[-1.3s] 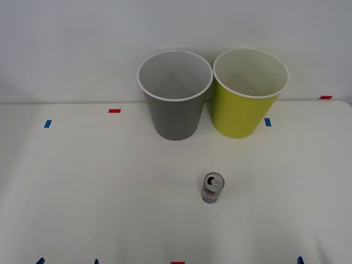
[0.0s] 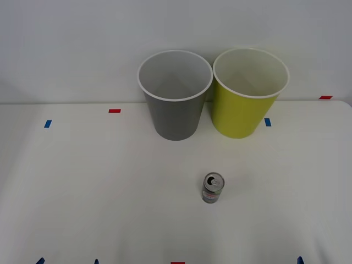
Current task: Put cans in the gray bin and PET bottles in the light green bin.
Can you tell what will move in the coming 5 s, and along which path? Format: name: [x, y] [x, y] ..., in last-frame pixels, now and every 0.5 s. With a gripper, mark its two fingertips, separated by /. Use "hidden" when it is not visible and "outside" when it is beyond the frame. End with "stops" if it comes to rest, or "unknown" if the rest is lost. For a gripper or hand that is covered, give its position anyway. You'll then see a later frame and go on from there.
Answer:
right gripper: [300, 257]/[351, 255] [300, 257]/[351, 255] [300, 257]/[351, 255] [298, 256]/[350, 254] [273, 244]/[320, 238] [247, 232]/[291, 222] [224, 217]/[264, 205] [210, 202]/[249, 189] [200, 192]/[237, 179] [194, 185]/[229, 172] [202, 182]/[227, 177]

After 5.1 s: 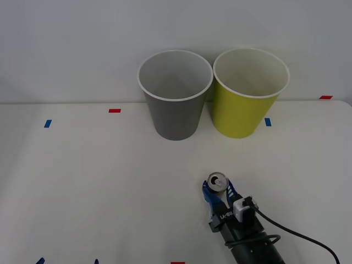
aluminum soda can: [216, 188] [216, 175] [217, 162] [216, 137] [208, 92] [190, 61] [179, 48] [174, 42] [172, 39] [169, 104] hidden
right gripper: [205, 182]/[227, 179] [204, 167]/[228, 163] [203, 153]/[229, 148] [200, 127]/[229, 122] [191, 79]/[224, 76] [173, 49]/[204, 44] [164, 37]/[192, 33] [159, 33]/[185, 28] [157, 29]/[183, 24] [152, 29]/[191, 19] [180, 53]/[224, 40]

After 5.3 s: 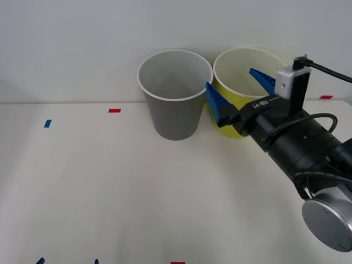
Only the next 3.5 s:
right gripper: [207, 82]/[250, 69] [222, 107]/[266, 93] [238, 132]/[282, 118] [253, 161]/[298, 149] [269, 201]/[314, 193] [284, 237]/[330, 231] [294, 256]/[343, 252] [296, 259]/[345, 255]

